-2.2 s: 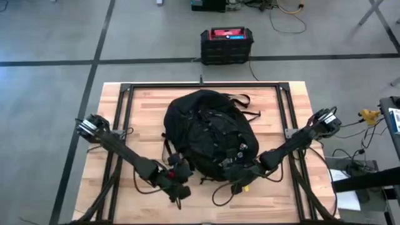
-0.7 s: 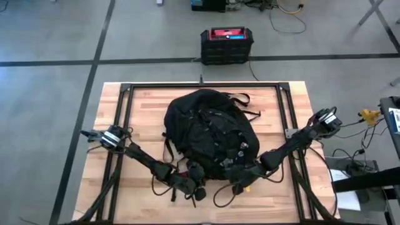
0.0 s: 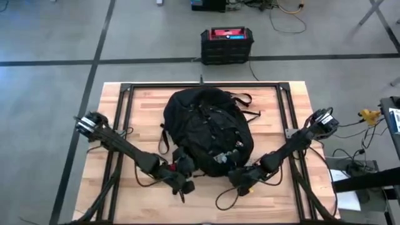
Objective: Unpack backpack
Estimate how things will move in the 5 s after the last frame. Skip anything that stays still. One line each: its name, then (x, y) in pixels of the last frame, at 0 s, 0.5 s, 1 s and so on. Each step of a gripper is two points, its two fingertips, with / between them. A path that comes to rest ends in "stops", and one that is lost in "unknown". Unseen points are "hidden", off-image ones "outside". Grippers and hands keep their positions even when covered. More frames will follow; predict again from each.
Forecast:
left gripper: (193, 157)/(194, 158) (198, 160)/(199, 161) (203, 163)/(204, 164) (202, 160)/(203, 162) (199, 157)/(202, 161) (197, 174)/(199, 177) (195, 182)/(196, 185) (194, 174)/(197, 179) (193, 173)/(198, 178) (195, 168)/(199, 173) (202, 169)/(204, 171)
right gripper: (229, 164)/(231, 162) (227, 164)/(229, 162) (225, 164)/(227, 162) (227, 164)/(228, 163) (226, 165)/(227, 163) (224, 165)/(226, 164) (223, 163)/(225, 162) (221, 161)/(223, 159) stops

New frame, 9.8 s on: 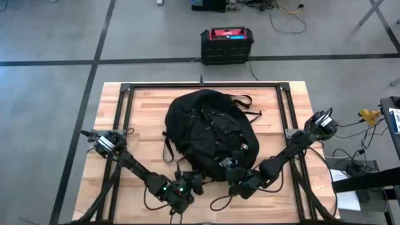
black backpack: (211, 134) (211, 134) (210, 134) (209, 134) (208, 134) (206, 132) (206, 136) (209, 142) (212, 146) (216, 149) (215, 148)
left gripper: (204, 171)/(205, 173) (202, 170)/(204, 172) (201, 170)/(202, 171) (199, 169)/(201, 170) (197, 168)/(198, 169) (188, 162)/(189, 163) (188, 168)/(189, 169) (196, 175)/(197, 176) (203, 174)/(204, 176) (209, 173)/(211, 174) (216, 176)/(217, 178)
right gripper: (225, 165)/(226, 164) (225, 165)/(226, 164) (225, 165)/(226, 164) (225, 165)/(226, 164) (226, 166)/(227, 165) (228, 167)/(229, 166) (229, 170)/(230, 168) (232, 171)/(233, 170) (236, 173)/(237, 171) (241, 173)/(242, 172) (239, 172)/(241, 171)

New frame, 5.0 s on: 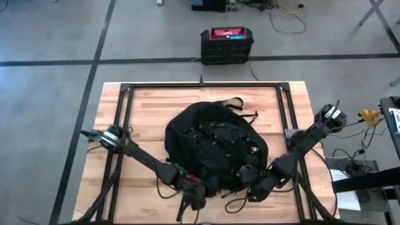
left gripper: (216, 176)/(217, 178) (216, 175)/(218, 178) (216, 175)/(218, 177) (214, 174)/(215, 177) (212, 174)/(212, 176) (208, 173)/(208, 175) (203, 173)/(203, 176) (198, 171)/(198, 174) (200, 171)/(201, 174) (208, 174)/(210, 178) (209, 175)/(211, 178)

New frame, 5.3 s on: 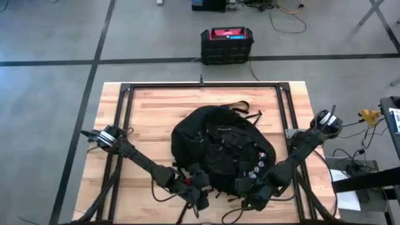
black backpack: (222, 151) (223, 148) (221, 143) (216, 137) (213, 136) (210, 136) (206, 135) (202, 135) (202, 133) (203, 130) (205, 128)
left gripper: (209, 176)/(211, 179) (213, 171)/(215, 173) (206, 163)/(207, 165) (195, 154)/(197, 156) (187, 152)/(189, 154) (180, 148)/(183, 152) (170, 136)/(174, 142) (171, 127)/(175, 137) (169, 124)/(172, 133) (165, 124)/(166, 130) (161, 123)/(161, 127)
right gripper: (239, 178)/(241, 176) (239, 178)/(241, 176) (237, 177)/(239, 176) (234, 177)/(236, 175) (225, 172)/(227, 170) (217, 171)/(219, 168) (223, 163)/(225, 159) (217, 157)/(217, 152) (220, 148)/(221, 144) (229, 138)/(229, 135) (237, 128)/(237, 126)

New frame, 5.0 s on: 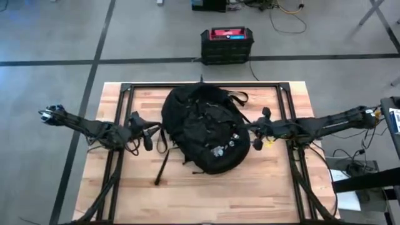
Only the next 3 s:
left gripper: (161, 123)/(161, 127) (159, 131)/(159, 134) (158, 136)/(158, 138) (158, 130)/(158, 131) (160, 131)/(160, 133) stops
right gripper: (238, 128)/(238, 126) (247, 132)/(247, 130) (253, 135)/(253, 134) stops

